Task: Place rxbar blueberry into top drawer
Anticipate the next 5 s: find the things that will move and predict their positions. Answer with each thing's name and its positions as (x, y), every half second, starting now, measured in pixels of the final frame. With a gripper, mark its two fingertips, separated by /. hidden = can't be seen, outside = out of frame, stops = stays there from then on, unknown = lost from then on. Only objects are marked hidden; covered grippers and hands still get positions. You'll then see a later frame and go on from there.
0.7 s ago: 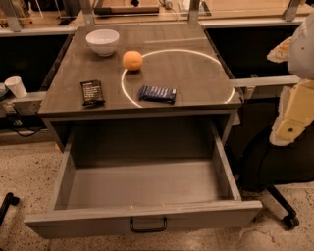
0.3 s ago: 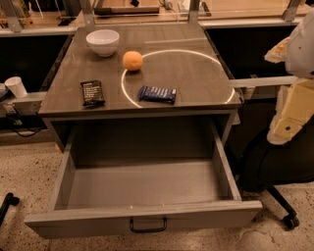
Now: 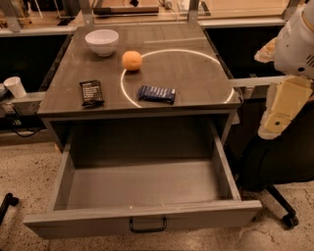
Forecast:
blue rxbar blueberry snack bar: (157, 95) (157, 95) (157, 95) (157, 95) (157, 95) (157, 95) (157, 95) (157, 96) (156, 98) (154, 101) (149, 110)
robot gripper: (266, 135)/(257, 57) (212, 126)/(202, 61) (182, 121)/(173, 62) (168, 117)/(161, 62) (163, 107)/(160, 61) (161, 108)/(159, 65) (163, 108)/(161, 74) (165, 106)/(164, 85) (165, 105)/(164, 90) (163, 108)/(163, 94) (159, 117)/(159, 102)

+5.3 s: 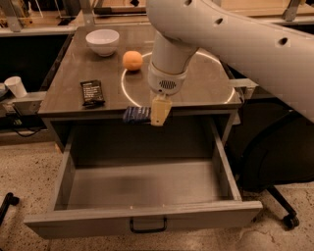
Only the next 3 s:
blue rxbar blueberry snack bar: (147, 115) (150, 139) (152, 156) (151, 164) (150, 165) (150, 166) (151, 169)
robot gripper: (156, 124)/(156, 108) (160, 147)/(158, 132) (161, 164)/(159, 149) (160, 173)/(157, 157) (158, 174)/(156, 158) (158, 176)/(156, 155) (158, 178)/(156, 146)

